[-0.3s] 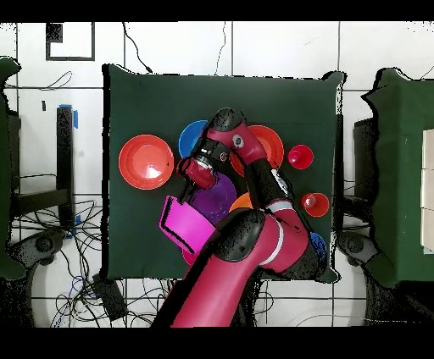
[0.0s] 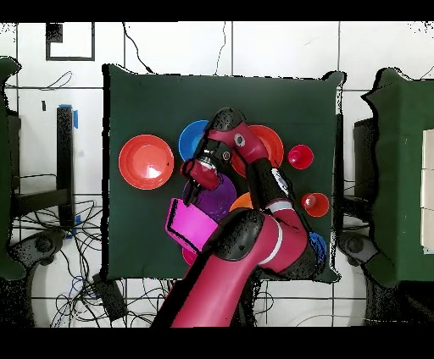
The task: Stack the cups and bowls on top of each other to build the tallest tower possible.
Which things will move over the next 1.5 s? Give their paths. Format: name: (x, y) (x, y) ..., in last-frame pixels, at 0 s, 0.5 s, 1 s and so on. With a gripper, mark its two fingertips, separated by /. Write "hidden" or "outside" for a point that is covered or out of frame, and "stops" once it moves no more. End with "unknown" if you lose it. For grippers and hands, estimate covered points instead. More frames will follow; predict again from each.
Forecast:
large pink bowl: (197, 228) (218, 225) (231, 215) (235, 212)
gripper: (190, 207)/(190, 207) (220, 202)/(220, 202) (232, 194)/(232, 194) (232, 192)/(232, 192)

